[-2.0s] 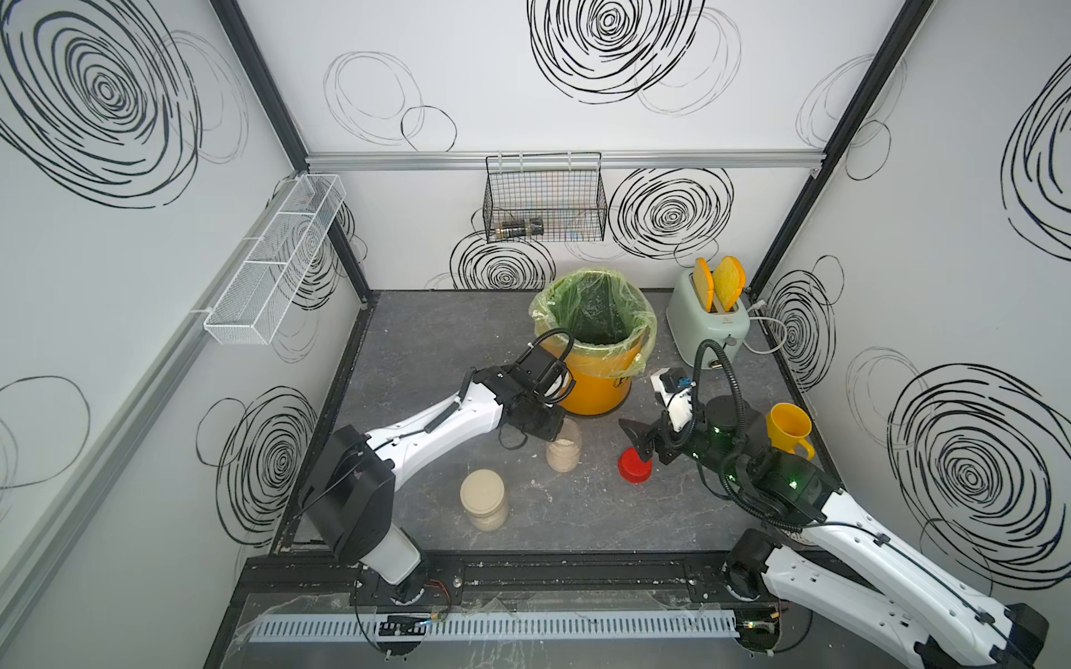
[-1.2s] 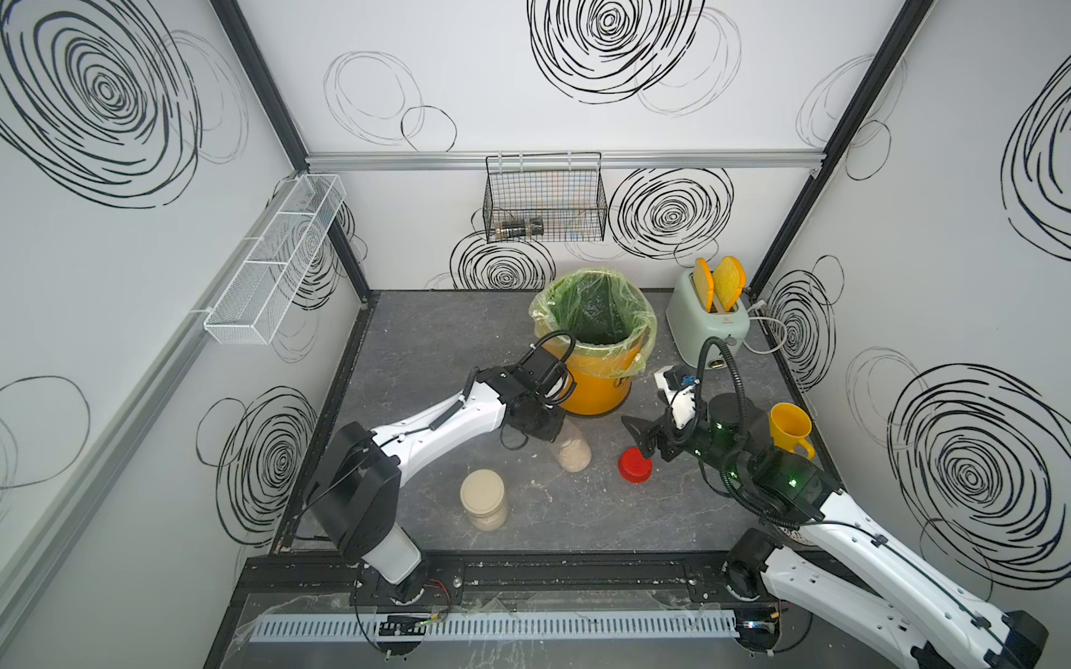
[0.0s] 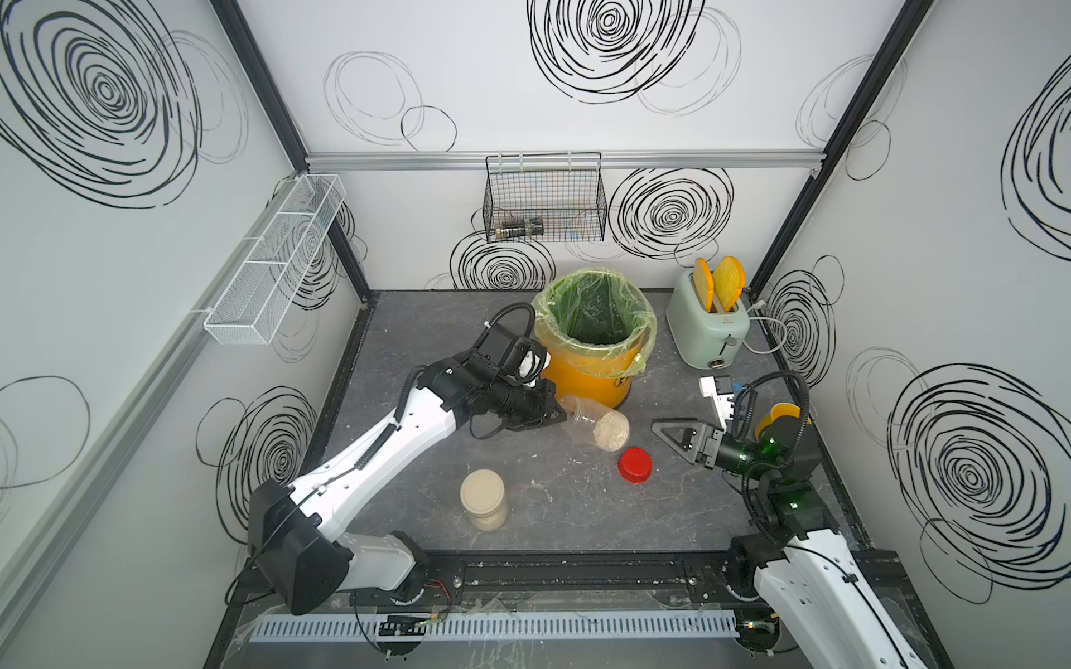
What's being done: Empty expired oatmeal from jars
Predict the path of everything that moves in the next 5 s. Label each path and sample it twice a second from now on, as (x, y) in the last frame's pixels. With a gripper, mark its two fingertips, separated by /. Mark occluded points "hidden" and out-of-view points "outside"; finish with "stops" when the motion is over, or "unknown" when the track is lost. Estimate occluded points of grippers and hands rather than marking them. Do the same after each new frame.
clear open oatmeal jar: (594, 421) (602, 411) (599, 403) (597, 403) (598, 402) (599, 401) (606, 390) (622, 360) (634, 328) (639, 306) (633, 301)
robot's left gripper: (564, 419)/(566, 418) (571, 412)/(573, 411) (569, 406)/(571, 405) (567, 406)/(569, 405) (568, 404)/(570, 403) (568, 404)/(570, 403) (564, 402)/(575, 397) (544, 383)/(565, 373) (516, 374)/(539, 367) (515, 397)/(538, 390) (517, 406)/(539, 401)
robot's right gripper: (651, 426)/(650, 424) (632, 441)/(625, 436) (623, 423)/(637, 397) (616, 436)/(636, 383) (604, 435)/(615, 385) (602, 423)/(611, 384) (601, 424)/(610, 385) (616, 409)/(630, 371) (648, 335)/(668, 300) (660, 318)/(661, 284) (663, 292)/(653, 265)

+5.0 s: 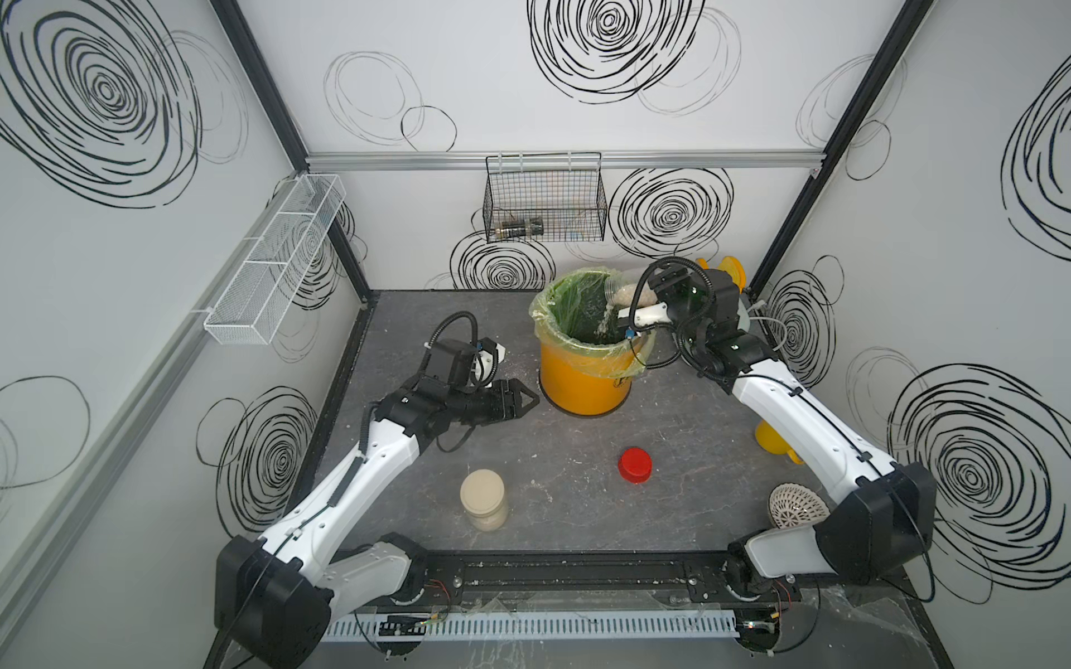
clear open oatmeal jar: (633, 301) (618, 296) (609, 298) (611, 299) (618, 297) (618, 305) (618, 310) (619, 308) (615, 303) (632, 296) (653, 343)
robot's left gripper: (517, 406)/(539, 401) (520, 416)/(543, 411) (521, 421)/(544, 417) (526, 430)/(547, 427) (531, 431)/(550, 429) (536, 433)/(554, 431) (537, 437)/(556, 436) (538, 438)/(557, 437) (537, 439)/(556, 437) (539, 417)/(559, 416) (555, 379)/(578, 386)
robot's right gripper: (663, 292)/(653, 265) (649, 281)/(637, 259) (637, 281)/(622, 258) (634, 284)/(618, 261) (653, 286)/(633, 260) (650, 300)/(627, 274) (655, 307)/(633, 280) (653, 307)/(631, 280) (645, 303)/(629, 272) (640, 318)/(649, 283) (642, 348)/(674, 316)

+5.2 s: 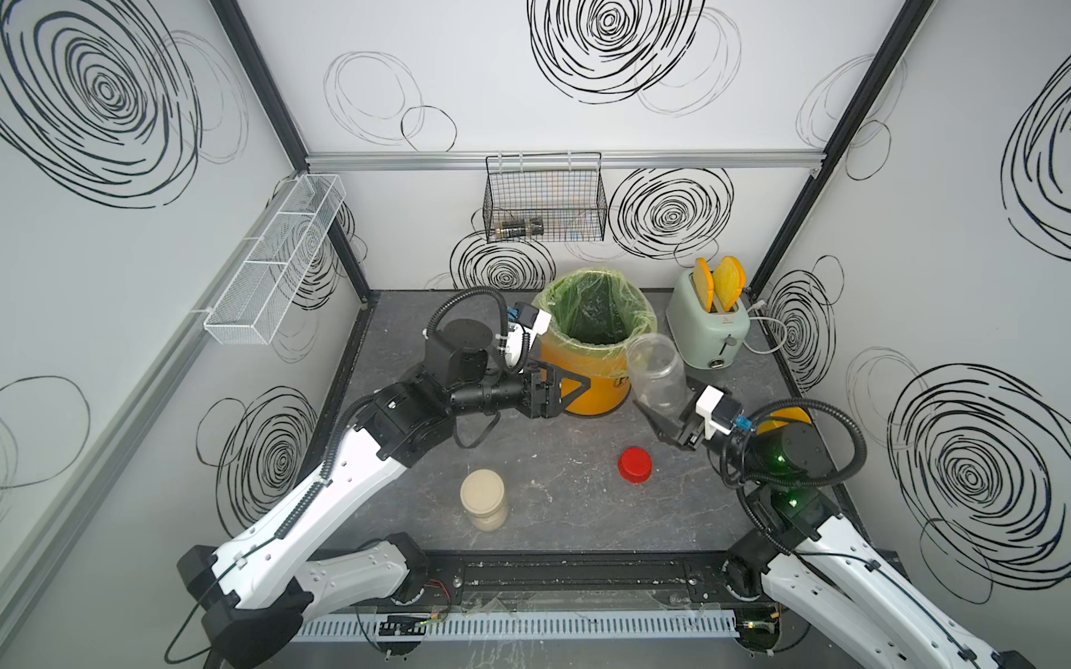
clear open oatmeal jar: (658, 376) (636, 415) (622, 420) (613, 424) (610, 426) (604, 425) (593, 447) (594, 498) (614, 507) (630, 514) (636, 517)
robot's left gripper: (565, 374)/(590, 384) (580, 390)/(611, 427) (594, 392)/(622, 438) (604, 395)/(632, 436) (604, 402)/(630, 438) (601, 404)/(624, 434) (592, 432)/(614, 462) (598, 476)/(619, 511) (611, 484)/(631, 518) (628, 492)/(648, 529) (633, 493)/(655, 534)
robot's right gripper: (633, 398)/(659, 362) (617, 440)/(636, 402) (605, 444)/(622, 405) (596, 454)/(612, 414) (596, 452)/(612, 412) (598, 459)/(620, 406) (657, 411)/(694, 381) (692, 359)/(727, 364) stops

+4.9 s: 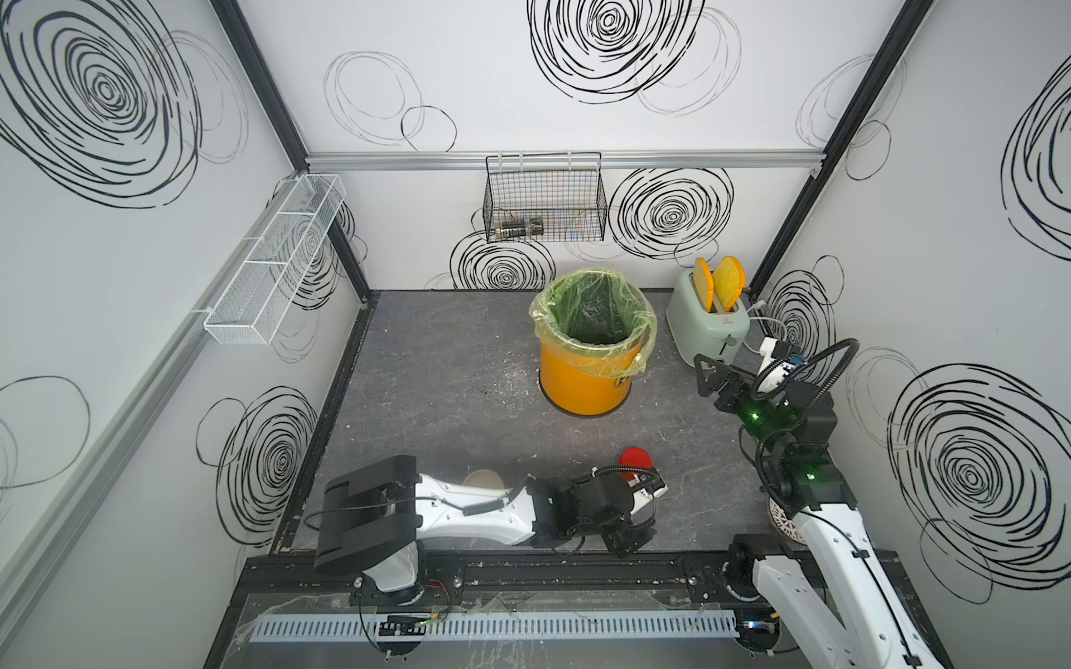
oatmeal jar with beige lid: (484, 498) (484, 498) (484, 498) (484, 498) (484, 498) (488, 498) (513, 475) (520, 455) stops
robot's left gripper: (633, 493)/(654, 534) (633, 492)/(658, 539) (590, 434)/(628, 470) (471, 448)/(516, 453) (463, 483)/(509, 486) (465, 492)/(509, 497) (490, 472)/(529, 477) (499, 434)/(542, 441) (441, 413)/(482, 402) stops
robot's right gripper: (696, 356)/(727, 367) (695, 357)/(725, 368) (675, 353)/(707, 359) (601, 376)/(642, 362) (605, 374)/(648, 360) (609, 375)/(651, 360) (615, 383)/(657, 368) (612, 405)/(652, 387) (534, 451)/(569, 419) (502, 471)/(535, 436) (507, 468)/(534, 439)

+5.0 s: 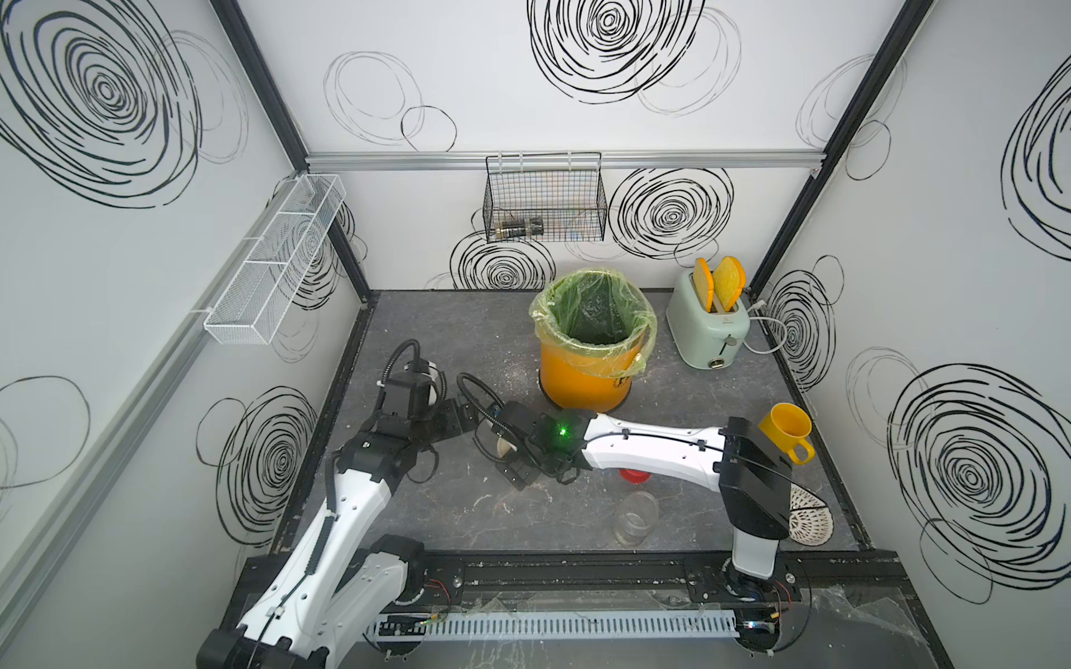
oatmeal jar with beige lid: (517, 455) (535, 450) (556, 433) (561, 433) (551, 436) (554, 430) (559, 423) (557, 425) stops
robot's left gripper: (439, 416)/(478, 404) (460, 405)/(500, 405) (520, 434)/(551, 470) (536, 435)/(565, 482) (537, 425)/(568, 470) (531, 413)/(563, 455) stops
robot's right gripper: (507, 468)/(534, 439) (527, 460)/(555, 432) (566, 424)/(595, 397) (558, 444)/(580, 408) (543, 449)/(563, 410) (539, 450)/(558, 412) (552, 440)/(572, 403) (550, 442)/(568, 404) (548, 442)/(566, 404) (566, 455)/(585, 409) (560, 420)/(590, 393)

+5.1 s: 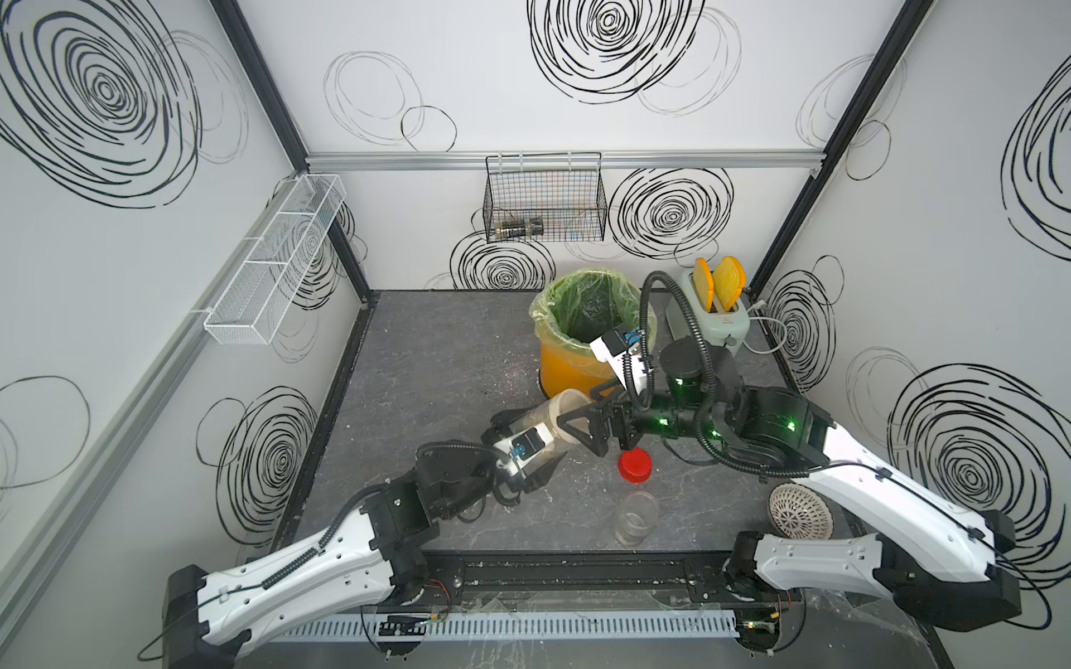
robot's right gripper: (558, 420)/(589, 395) (553, 421)/(586, 399) (556, 430)/(578, 407) (570, 453)/(575, 409) (573, 461)/(578, 406) (591, 445)/(605, 394) (561, 387)/(590, 364) (534, 417)/(565, 388) (534, 417)/(559, 390) (553, 454)/(556, 405) (564, 464)/(562, 403)

